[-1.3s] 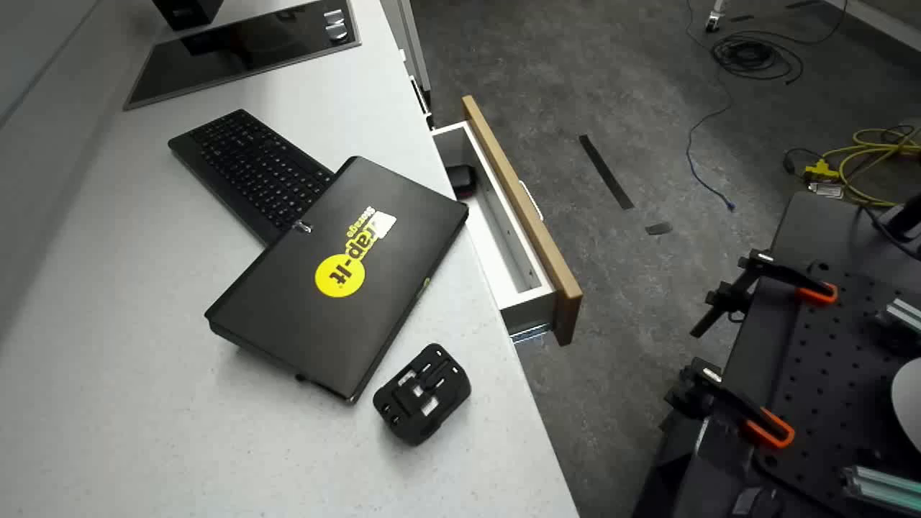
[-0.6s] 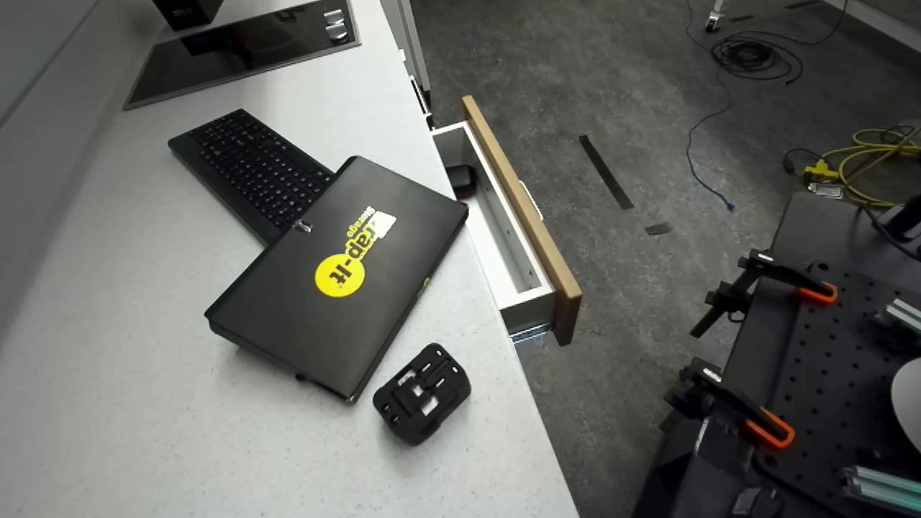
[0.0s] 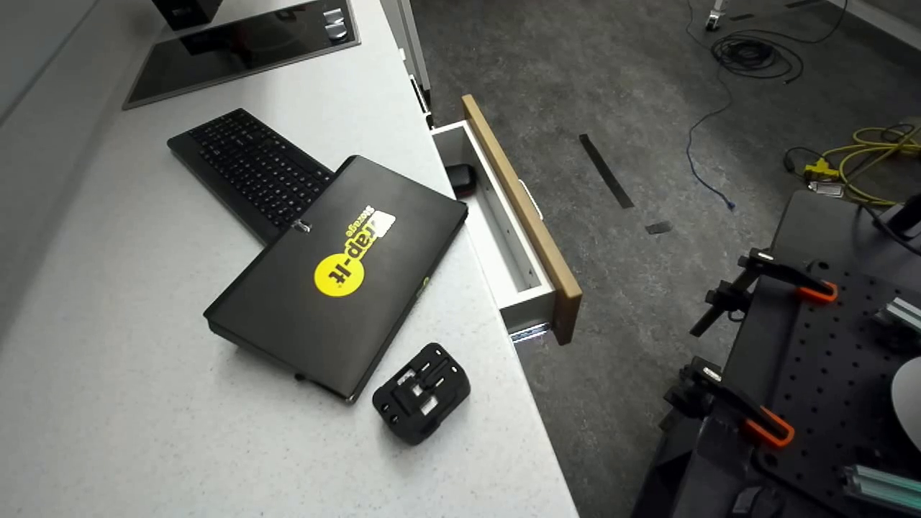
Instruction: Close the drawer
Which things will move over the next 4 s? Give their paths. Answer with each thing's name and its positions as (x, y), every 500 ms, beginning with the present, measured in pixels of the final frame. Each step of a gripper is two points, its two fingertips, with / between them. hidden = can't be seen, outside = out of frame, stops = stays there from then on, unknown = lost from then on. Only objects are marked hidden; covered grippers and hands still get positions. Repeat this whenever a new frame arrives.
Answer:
white drawer with wooden front: (508, 219) (508, 219) (508, 219) (508, 219) (508, 219) (508, 219) (493, 225) (475, 233) (459, 240)
robot gripper: outside outside (602, 72)/(661, 52) (590, 122)/(646, 105) (570, 149)/(622, 134) (553, 165)/(601, 153) (522, 180)/(567, 170) (487, 194)/(529, 186) (456, 206)/(497, 200)

